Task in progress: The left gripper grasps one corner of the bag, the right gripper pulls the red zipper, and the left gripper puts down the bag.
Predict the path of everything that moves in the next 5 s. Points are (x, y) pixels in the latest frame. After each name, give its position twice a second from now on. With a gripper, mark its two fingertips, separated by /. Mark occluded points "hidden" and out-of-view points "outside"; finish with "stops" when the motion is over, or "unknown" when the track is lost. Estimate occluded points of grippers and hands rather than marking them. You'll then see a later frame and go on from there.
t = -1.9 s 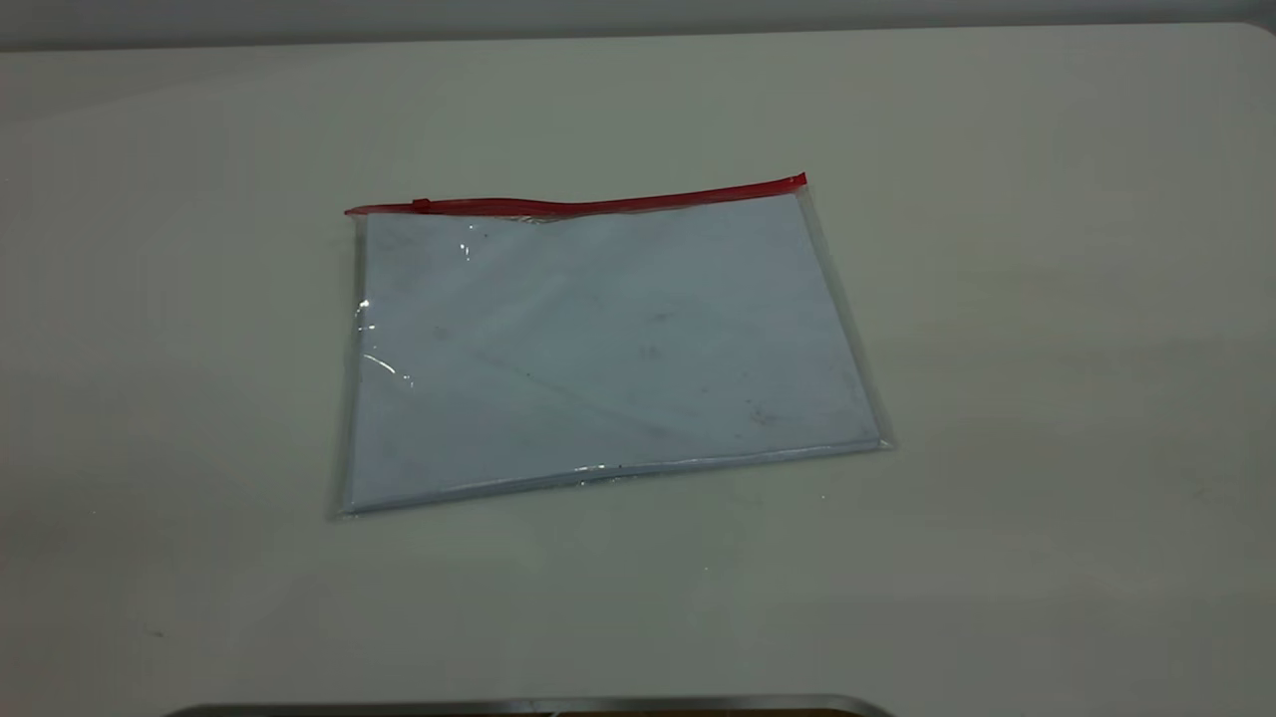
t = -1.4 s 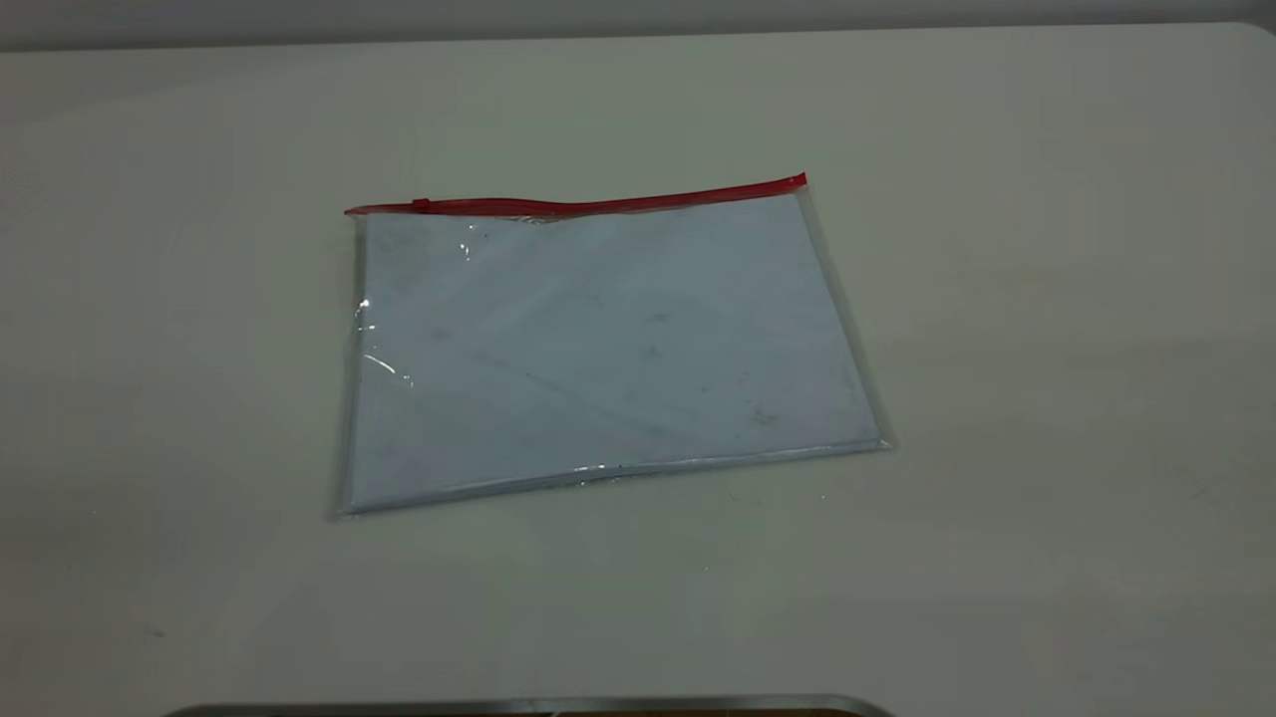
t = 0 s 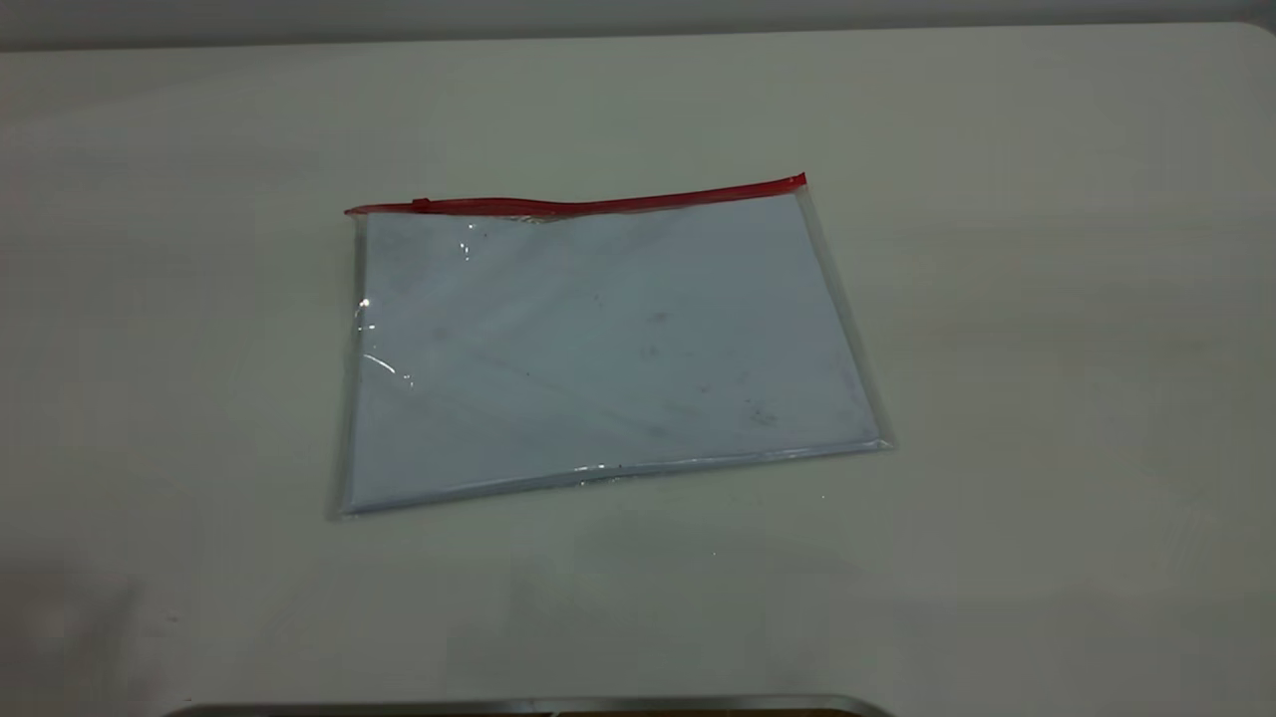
clear plastic bag with red zipper: (602, 339) (602, 339) (602, 339) (602, 339) (602, 338) (600, 334) (585, 323) (581, 320) (640, 333) (691, 328) (728, 322)
robot's left gripper: outside outside (150, 98)/(218, 69) (292, 244)/(341, 218) (357, 265)/(397, 241) (394, 269)/(415, 252) (395, 205)/(397, 205) (475, 134)/(473, 139) (543, 122)/(540, 127) (606, 107)/(603, 113) (632, 73)/(629, 79)
robot's right gripper: outside outside outside outside outside outside outside (1057, 21)/outside (803, 81)/(859, 53) (692, 61)/(742, 39) (678, 58)/(722, 45)

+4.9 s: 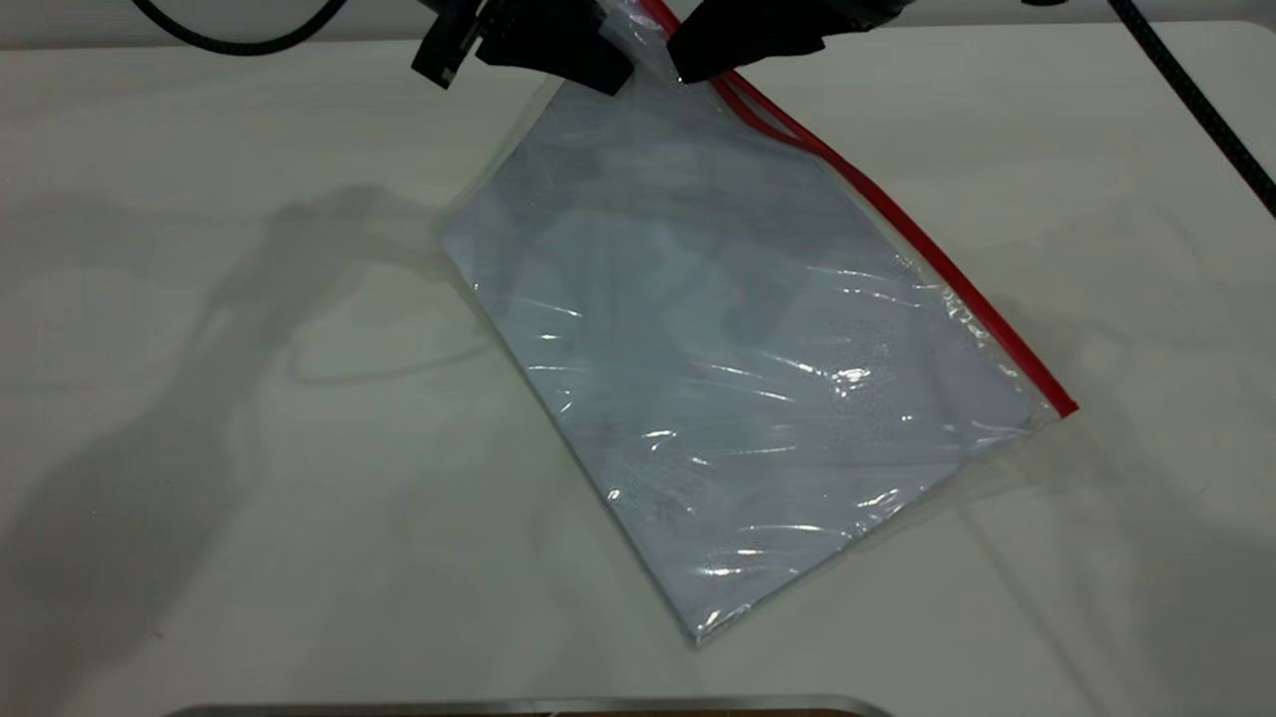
clear plastic bag with red zipper: (728, 323) (728, 319) (725, 316) (727, 313) (725, 312) (718, 315) (710, 318) (695, 312) (676, 293) (694, 297) (700, 299)
robot's left gripper: (630, 76)/(627, 81) (632, 73)/(630, 78) (632, 73)/(630, 77) (642, 59)/(640, 63) (642, 59)/(640, 63) (650, 63)/(648, 67) (655, 70)/(654, 74) (613, 55)/(613, 59) (606, 62)/(606, 65) (637, 71)/(636, 74) (638, 72)/(637, 74)
robot's right gripper: (678, 61)/(726, 45) (679, 31)/(705, 25) (684, 24)/(704, 20) (684, 23)/(704, 20) (696, 29)/(699, 28) (723, 60)/(726, 59) (734, 90)/(740, 88) (755, 138)/(765, 133) (729, 81)/(762, 70) (698, 37)/(723, 31) (713, 52)/(729, 46)

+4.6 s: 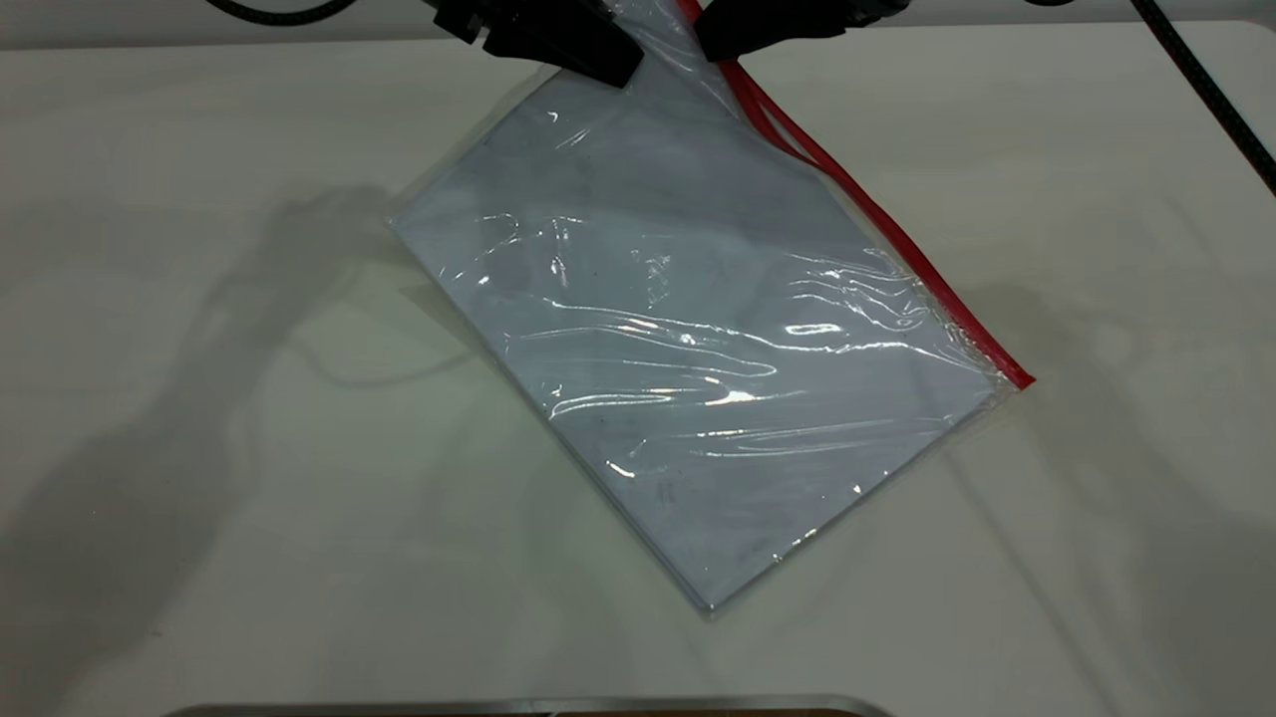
clear plastic bag with red zipper: (700, 299) (700, 300) (700, 300) (691, 304) (674, 305) (675, 274) (687, 274) (671, 289) (648, 322) (654, 347) (654, 347)
robot's left gripper: (637, 71)/(636, 74) (638, 72)/(637, 74) (638, 72)/(637, 74) (638, 72)/(637, 74) (607, 63)/(606, 66) (580, 36)/(579, 38) (571, 47)/(571, 49) (565, 57)/(564, 60) (512, 32)/(521, 51) outside outside
robot's right gripper: (703, 41)/(723, 36) (713, 52)/(730, 46) (724, 52)/(727, 50) (745, 94)/(747, 92) (778, 150)/(780, 149) (884, 190)/(887, 189) (987, 265)/(990, 264) (1004, 279)/(1012, 277) (973, 202)/(1021, 190) outside outside

